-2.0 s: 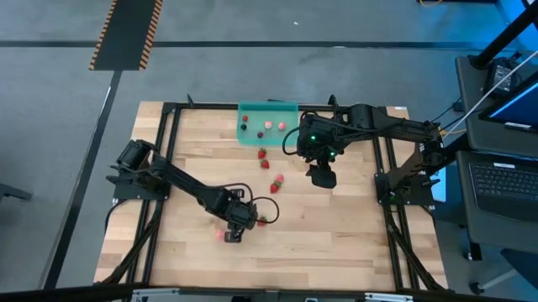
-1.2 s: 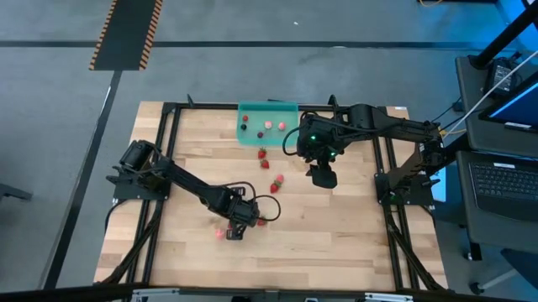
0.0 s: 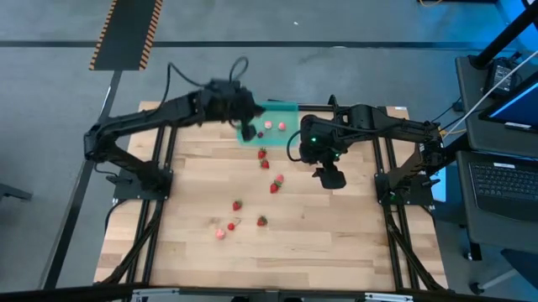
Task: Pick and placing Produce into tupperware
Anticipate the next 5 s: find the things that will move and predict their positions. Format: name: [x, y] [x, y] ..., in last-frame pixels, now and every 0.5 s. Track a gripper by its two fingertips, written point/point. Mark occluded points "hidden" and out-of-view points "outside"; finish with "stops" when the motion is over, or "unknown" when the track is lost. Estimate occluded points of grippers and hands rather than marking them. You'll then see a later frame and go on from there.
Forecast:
robot's left gripper: [265, 109]/[265, 109] [272, 101]/[272, 101] [268, 114]/[268, 114] [258, 125]/[258, 125] [257, 128]/[257, 128] [257, 132]/[258, 132] [257, 129]/[259, 134] [257, 112]/[260, 118] [237, 132]/[240, 138] [223, 158]/[225, 163] [220, 175]/[222, 179]
robot's right gripper: [314, 178]/[310, 165] [320, 174]/[316, 162] [325, 151]/[324, 138] [327, 140]/[326, 127] [325, 139]/[325, 127] [325, 139]/[325, 127] [325, 139]/[325, 127] [328, 141]/[328, 129] [328, 141]/[328, 129] [316, 146]/[319, 135] [296, 183]/[296, 172]

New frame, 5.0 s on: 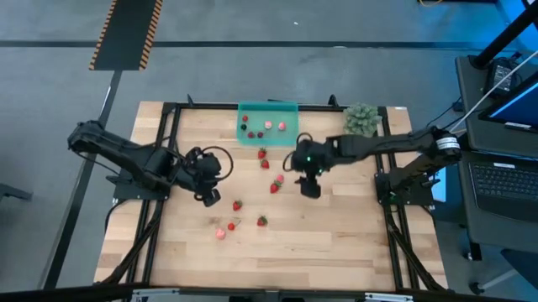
red strawberry: [275, 187] [275, 187] [275, 187] [275, 187] [275, 187] [274, 188] [273, 187] [272, 174] [276, 131] [276, 112] hidden
robot's left gripper: [220, 175]/[222, 179] [226, 185]/[227, 188] [229, 187]/[230, 189] [229, 187]/[230, 189] [229, 185]/[231, 188] [230, 185]/[231, 188] [230, 186]/[230, 187] [230, 186]/[230, 187] [231, 166]/[232, 167] [229, 146]/[231, 148] [228, 141]/[229, 143]
robot's right gripper: [296, 183]/[296, 172] [289, 193]/[288, 182] [279, 192]/[277, 178] [279, 191]/[277, 176] [275, 194]/[273, 179] [274, 196]/[271, 182] [273, 193]/[271, 185] [266, 179]/[265, 172] [272, 116]/[274, 108] [273, 118]/[274, 112] [271, 120]/[273, 115]

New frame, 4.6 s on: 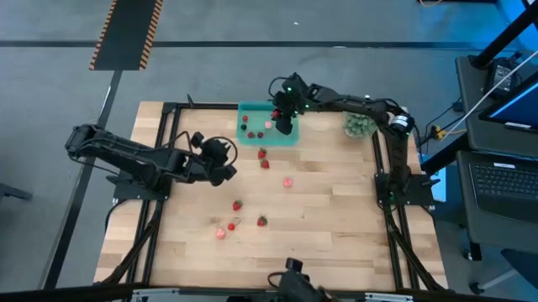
robot's right gripper: [272, 119]/[274, 113] [272, 121]/[274, 116] [278, 122]/[280, 118] [278, 123]/[280, 118] [276, 120]/[280, 112] [290, 129]/[294, 121] [287, 159]/[288, 150] [281, 171]/[281, 161] [277, 171]/[276, 157] [270, 171]/[269, 157] [260, 169]/[264, 156]

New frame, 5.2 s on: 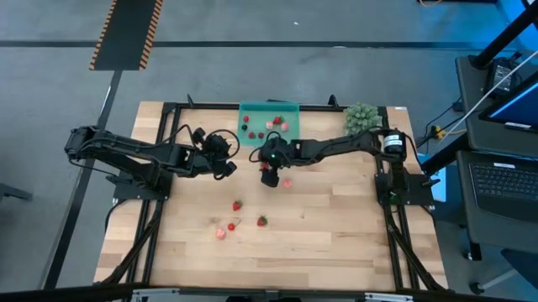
red strawberry: [264, 164] [264, 164] [264, 164] [264, 164] hidden hidden [273, 124] hidden hidden hidden hidden
robot's right gripper: [260, 170]/[264, 156] [266, 174]/[270, 162] [263, 169]/[268, 156] [261, 170]/[266, 158] [263, 167]/[267, 159] [261, 164]/[263, 157] [271, 123]/[274, 115] [271, 116]/[274, 109] [264, 119]/[267, 114] [253, 120]/[257, 116] [255, 122]/[260, 118]

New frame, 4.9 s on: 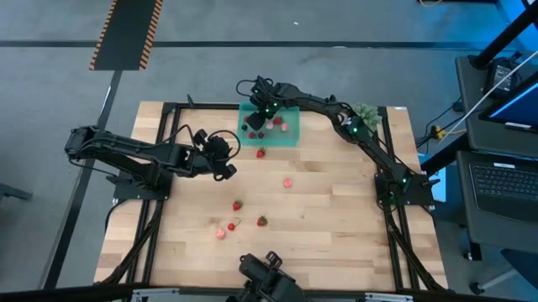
robot's right gripper: [255, 123]/[259, 119] [255, 122]/[260, 117] [257, 116]/[263, 111] [274, 123]/[277, 114] [302, 133]/[304, 123] [319, 151]/[323, 141] [315, 161]/[318, 151] [306, 165]/[309, 155] [301, 169]/[305, 158] [298, 185]/[298, 173] [290, 189]/[288, 176]

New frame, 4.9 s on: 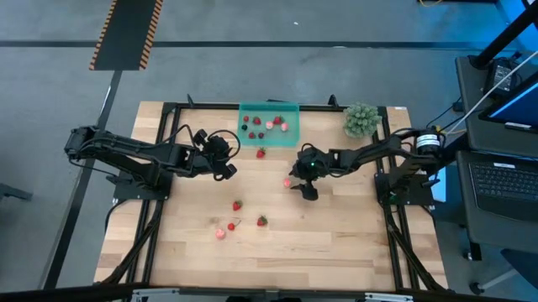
small pink fruit: [288, 182] [288, 182] [288, 181] [288, 180] [273, 154] [272, 124] hidden hidden hidden hidden hidden
robot's right gripper: [291, 189]/[290, 176] [288, 188]/[287, 176] [286, 188]/[285, 176] [286, 186]/[285, 179] [270, 159]/[271, 153] [272, 126]/[272, 121] [273, 126]/[275, 122] [274, 128]/[276, 124] [273, 130]/[277, 123] [272, 119]/[276, 111] [273, 147]/[274, 137]

